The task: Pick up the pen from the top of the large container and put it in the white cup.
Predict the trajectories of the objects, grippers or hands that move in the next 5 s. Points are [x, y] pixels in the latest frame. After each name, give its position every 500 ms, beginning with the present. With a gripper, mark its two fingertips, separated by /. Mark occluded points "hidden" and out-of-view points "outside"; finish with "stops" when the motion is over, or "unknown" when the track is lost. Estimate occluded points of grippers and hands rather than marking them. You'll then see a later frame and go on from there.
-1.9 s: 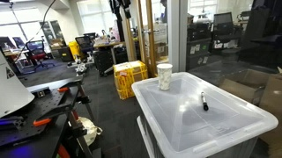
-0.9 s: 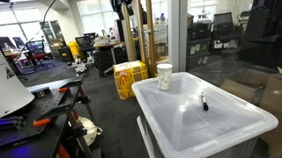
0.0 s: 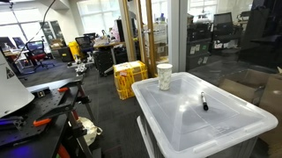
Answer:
gripper: outside outside/[137, 4] [178, 8]/[150, 22] [187, 25]/[159, 35] [192, 40]/[165, 48] [192, 42]/[165, 49] [195, 51]/[168, 56] [204, 62]/[177, 65] [210, 71]/[184, 73] [213, 78]/[188, 80] [214, 85]/[190, 86]

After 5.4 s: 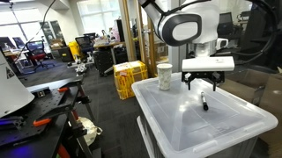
black and white marker pen: [204, 101] [204, 101] [204, 101] [204, 101] [203, 101] [207, 100] [217, 87] [222, 76] [216, 70] [207, 69] [198, 66]
gripper: [213, 90]/[191, 89] [213, 94]/[192, 93] [212, 98]/[192, 97] [211, 101]/[194, 100] [205, 104]/[197, 103] [207, 104]/[203, 103] [220, 92]/[215, 92] [224, 80]/[219, 81] [218, 75]/[213, 75] [208, 72]/[204, 72] [202, 70]/[198, 71]

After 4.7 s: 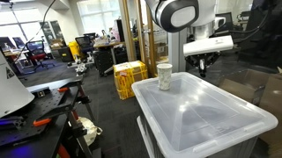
black and white marker pen: [202, 68] [195, 64] [185, 61] [179, 58] [174, 56] [171, 54] [167, 53] [164, 55] [161, 57] [160, 56] [159, 55]
gripper: [205, 72]/[201, 72] [198, 68]/[194, 68] [187, 64]/[184, 64] [181, 61]/[178, 62] [177, 59]/[173, 59] [173, 56]/[170, 57] [169, 55]/[166, 55] [166, 57]/[163, 58] [163, 59]/[160, 60] stops

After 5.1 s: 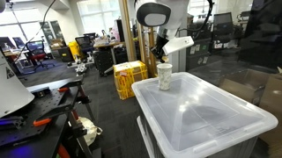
black and white marker pen: [159, 55] [158, 53] [158, 53] [158, 53] [160, 58] [161, 66] [163, 75] stops
gripper: [160, 58]/[158, 59] [160, 56]/[158, 57] [160, 56]/[158, 57] [161, 57]/[158, 58] [161, 57]/[159, 58] [162, 58]/[159, 58] [166, 57]/[158, 60] [170, 55]/[159, 59] [172, 52]/[161, 55] [176, 48]/[163, 52] [176, 50]/[162, 53]

